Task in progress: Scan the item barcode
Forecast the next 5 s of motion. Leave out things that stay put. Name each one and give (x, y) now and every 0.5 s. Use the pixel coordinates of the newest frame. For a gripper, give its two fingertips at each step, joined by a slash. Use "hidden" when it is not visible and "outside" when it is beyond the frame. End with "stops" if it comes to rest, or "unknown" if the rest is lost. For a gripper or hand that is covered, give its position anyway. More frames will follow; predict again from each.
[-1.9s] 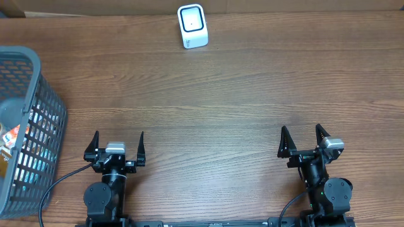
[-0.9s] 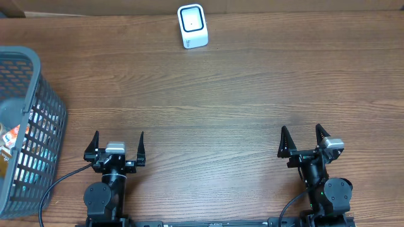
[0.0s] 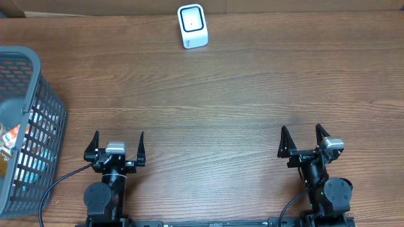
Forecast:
robot's left gripper: (100, 132)/(135, 133) (100, 132)/(136, 133) (108, 132)/(142, 134) (108, 119)/(144, 125) (95, 77)/(135, 80) (45, 92)/(86, 74) outside outside outside outside/(9, 125) (11, 138)/(12, 137)

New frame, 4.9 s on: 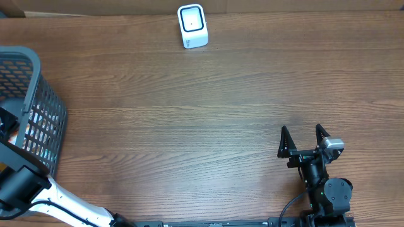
small orange and white packet: (19, 134) (20, 131) (20, 131) (20, 131) (21, 130) (25, 130) (26, 129) (26, 127) (26, 127) (27, 127) hidden
robot's left gripper: (8, 140)/(15, 133) (16, 136)/(16, 136) outside outside (12, 122)/(29, 106) (27, 128)/(36, 121) (31, 129)/(31, 129) outside (8, 129)/(21, 118) (21, 136)/(37, 123) (32, 134)/(32, 134)

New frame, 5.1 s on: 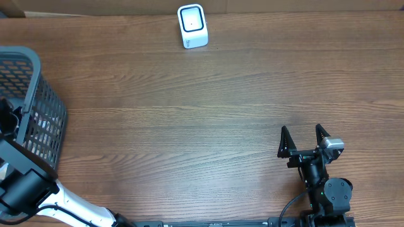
small orange and white packet: hidden hidden (53, 41) hidden hidden (222, 121) stops
robot's left gripper: (31, 134)/(31, 134) outside (91, 60)/(92, 60) (184, 90)/(184, 90) (224, 108)/(225, 108) (204, 110)/(228, 112) (88, 62)/(120, 51) outside/(4, 89) outside/(19, 119) (25, 149)/(47, 130) (31, 150)/(49, 136)

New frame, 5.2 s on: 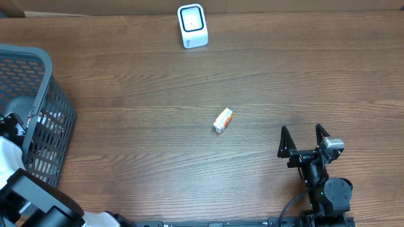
cream and brown snack pouch: (32, 146) (30, 147) (30, 147) (33, 147) (33, 147) (32, 147) (30, 148) (30, 148) (30, 148) (26, 147) (25, 141)
robot's left gripper: (30, 152)/(47, 138) (17, 165)/(34, 150) (34, 140)/(49, 130) (37, 149)/(54, 141) (40, 150)/(56, 143) (49, 147)/(49, 147) (20, 144)/(43, 125) (26, 148)/(49, 129) (32, 141)/(39, 135) (34, 140)/(36, 138) (7, 121)/(7, 121)

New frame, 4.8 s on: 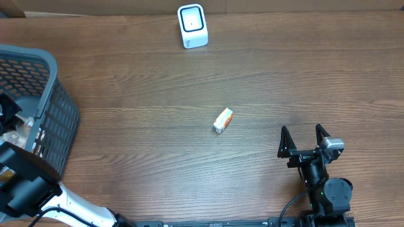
cream and brown snack pouch: (19, 145) (35, 135) (41, 138) (43, 139) (43, 139) (43, 139) (42, 131) (41, 132) (37, 124) (9, 78) (120, 82)
jar with green lid: (8, 131) (8, 127) (10, 128) (10, 128) (10, 128) (10, 126) (14, 117) (14, 114) stops
robot's left gripper: (16, 126)/(16, 126) outside outside/(13, 116) (3, 152)/(15, 135) (28, 158)/(39, 140) (22, 167)/(34, 148) (29, 152)/(40, 139) (38, 144)/(38, 144) (30, 146)/(30, 146) outside (97, 73)/(97, 73)

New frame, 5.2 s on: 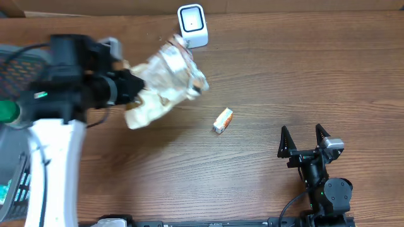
small orange and white packet: (223, 120) (223, 120) (241, 121) (246, 122) stops
cream and brown snack pouch: (164, 83) (186, 122) (200, 129) stops
robot's left gripper: (136, 85)/(136, 85) (166, 115)/(166, 115) (162, 117)/(181, 115) (156, 94)/(183, 91) (57, 75)/(90, 58) outside/(18, 101) (10, 175)/(29, 145) (30, 184)/(47, 158) (35, 183)/(46, 167) (38, 176)/(38, 176) (10, 144)/(10, 144)

